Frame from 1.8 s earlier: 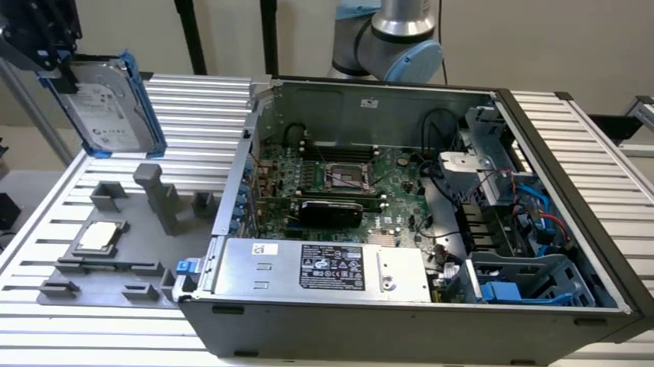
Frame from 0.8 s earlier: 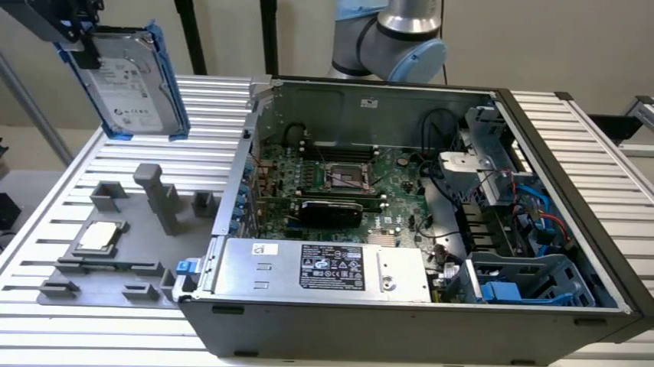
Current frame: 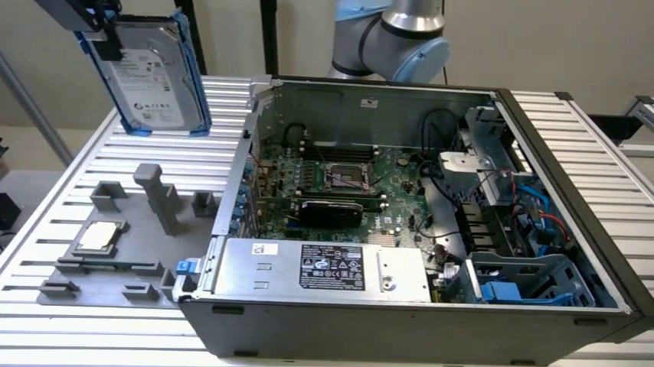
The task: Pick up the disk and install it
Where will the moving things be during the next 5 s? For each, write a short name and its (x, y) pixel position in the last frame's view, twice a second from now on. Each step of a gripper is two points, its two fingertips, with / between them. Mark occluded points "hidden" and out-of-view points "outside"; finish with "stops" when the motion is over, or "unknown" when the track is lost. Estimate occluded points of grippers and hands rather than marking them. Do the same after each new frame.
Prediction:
hard disk in blue caddy: (147, 74) (162, 73) (180, 73) (198, 74) (214, 76) (234, 80) (256, 84) (279, 88) (301, 92) (327, 96) (354, 100)
gripper: (127, 53)/(127, 53) (143, 49)/(143, 49) (161, 48)/(161, 48) (181, 50)/(181, 50) (201, 53)/(201, 53) (222, 57)/(222, 57) (243, 61)/(243, 61) (265, 65)/(265, 65) (288, 69)/(288, 69) (310, 73)/(310, 73) (334, 77)/(334, 77)

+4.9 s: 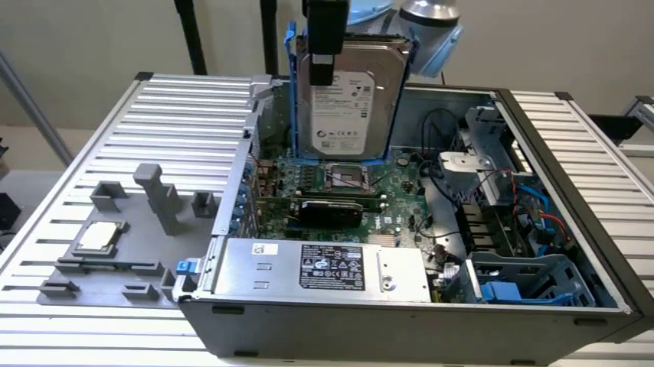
hard disk in blue caddy: (349, 99) (371, 103) (396, 108) (423, 114) (443, 122) (463, 131) (483, 139) (503, 153) (520, 169) (534, 185) (548, 193)
gripper: (329, 76)/(329, 76) (352, 81)/(352, 81) (376, 85)/(376, 85) (400, 89)/(400, 89) (424, 96)/(424, 96) (444, 106)/(444, 106) (463, 117)/(463, 117) (481, 130)/(481, 130) (498, 145)/(498, 145) (516, 161)/(516, 161) (541, 173)/(541, 173)

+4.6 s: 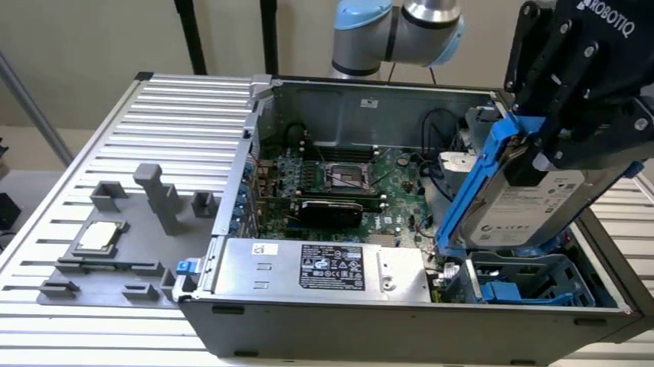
hard disk in blue caddy: (536, 189) (550, 195) (564, 201) (578, 207) (592, 213) (592, 213) (589, 213) (582, 215) (574, 219) (568, 223) (564, 225)
gripper: (520, 164)/(520, 164) (546, 175)/(546, 175) (584, 184)/(584, 184) (593, 188)/(593, 188) (593, 188)/(593, 188) (593, 188)/(593, 188) (593, 188)/(593, 188) (582, 190)/(582, 190) (574, 195)/(574, 195) (569, 200)/(569, 200) (565, 202)/(565, 202)

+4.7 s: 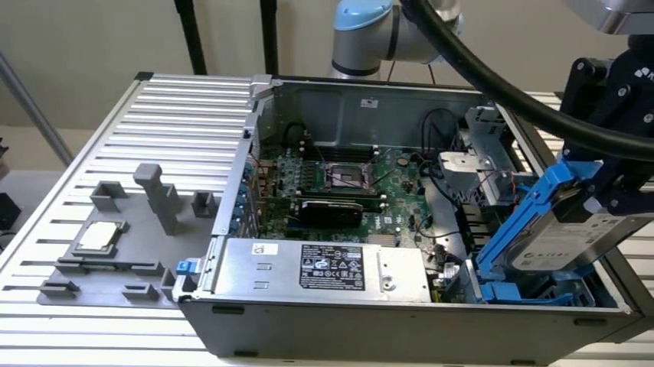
hard disk in blue caddy: (566, 224) (563, 226) (559, 228) (556, 230) (553, 232) (550, 235) (547, 237) (544, 240) (541, 242) (538, 246) (535, 248)
gripper: (568, 201)/(568, 201) (564, 202)/(564, 202) (563, 203)/(563, 203) (559, 206)/(559, 206) (555, 208)/(555, 208) (550, 210)/(550, 210) (544, 211)/(544, 211) (539, 215)/(539, 215) (535, 219)/(535, 219) (530, 223)/(530, 223) (526, 226)/(526, 226)

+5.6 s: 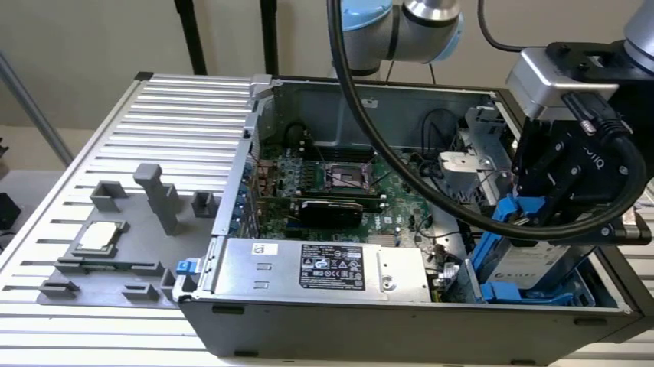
hard disk in blue caddy: (533, 250) (526, 260) (518, 270) (511, 280) (505, 287) stops
gripper: (524, 228)/(524, 228) (515, 187)/(552, 260) (516, 187)/(553, 260) (521, 187)/(559, 259) (521, 186)/(558, 259) (520, 186)/(558, 258) (520, 185)/(558, 258) (528, 185)/(567, 258) (559, 226)/(559, 226) (579, 226)/(579, 226) (575, 228)/(575, 228)

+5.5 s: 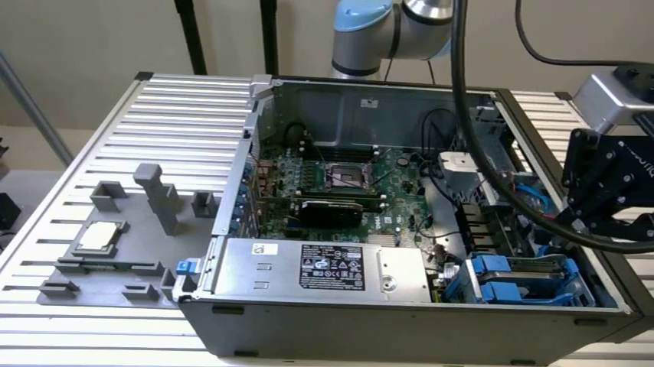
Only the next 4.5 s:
gripper: (568, 228)/(568, 228) (560, 227)/(560, 227) (544, 189)/(581, 253) (536, 189)/(572, 252) (532, 192)/(567, 256) (539, 205)/(577, 274) (547, 219)/(588, 294) (551, 219)/(591, 295) (555, 215)/(594, 291) (559, 211)/(598, 287)

